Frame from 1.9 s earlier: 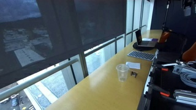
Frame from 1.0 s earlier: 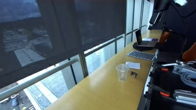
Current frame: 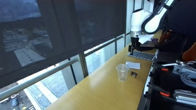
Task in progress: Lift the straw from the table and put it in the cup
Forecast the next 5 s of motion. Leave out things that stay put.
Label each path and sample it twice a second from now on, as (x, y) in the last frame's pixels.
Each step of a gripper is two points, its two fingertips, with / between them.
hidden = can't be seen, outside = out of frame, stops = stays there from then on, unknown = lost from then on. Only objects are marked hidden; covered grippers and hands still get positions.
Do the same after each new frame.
gripper: (137, 50)/(132, 55) (137, 52)/(131, 56) (135, 57)/(130, 61) (132, 63)/(126, 66) (130, 65)/(124, 69) (128, 68)/(123, 71) (127, 68)/(122, 71) (128, 68)/(122, 72) (127, 69)/(122, 72) (127, 69)/(124, 71) (126, 69)/(126, 70)

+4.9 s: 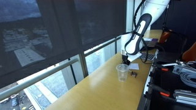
clear plastic straw: (126, 68) (124, 64) (123, 60) (128, 57) (137, 54) (142, 54) (137, 57) (132, 60) stops
gripper: (126, 69)/(126, 70) (125, 67)/(124, 68) (120, 58)/(119, 59) (125, 57)/(124, 58) (134, 56)/(133, 57) (140, 56)/(140, 56) (135, 60)/(135, 60) (130, 63)/(130, 63) (131, 63)/(130, 64) (131, 62)/(130, 62) (131, 64)/(131, 64)

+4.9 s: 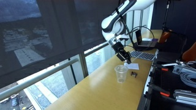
clear plastic straw: (132, 61) (131, 61) (130, 62) (130, 62) (130, 62) (129, 63) (128, 64) stops
gripper: (131, 64)/(131, 64) (131, 64)/(130, 65) (130, 64)/(129, 65) (129, 65)/(128, 65) (129, 65)/(128, 65) (128, 66)/(127, 66) (126, 68)/(126, 68) (126, 67)/(122, 68) (123, 60)/(116, 61) (126, 54)/(121, 57) (125, 55)/(124, 59)

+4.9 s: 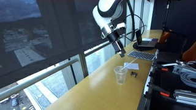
gripper: (125, 53)/(124, 57) (124, 59)/(126, 65) (125, 59)/(128, 65) (123, 58)/(129, 62) (125, 59)/(134, 62) (125, 59)/(136, 60) (127, 59)/(138, 59) (127, 58)/(138, 59) (127, 57)/(138, 58) (126, 57)/(137, 58) (123, 57)/(133, 58)

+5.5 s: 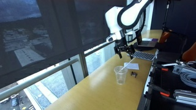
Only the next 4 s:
clear plastic straw: (126, 65) (126, 65) (126, 65) (126, 65) (126, 65) (126, 65) (125, 66) (123, 68) (121, 71)
gripper: (122, 58)/(132, 58) (124, 60)/(135, 60) (123, 59)/(134, 58) (125, 60)/(137, 57) (126, 57)/(138, 54) (125, 59)/(137, 56) (124, 62)/(135, 58) (118, 60)/(130, 57) (112, 58)/(123, 56)

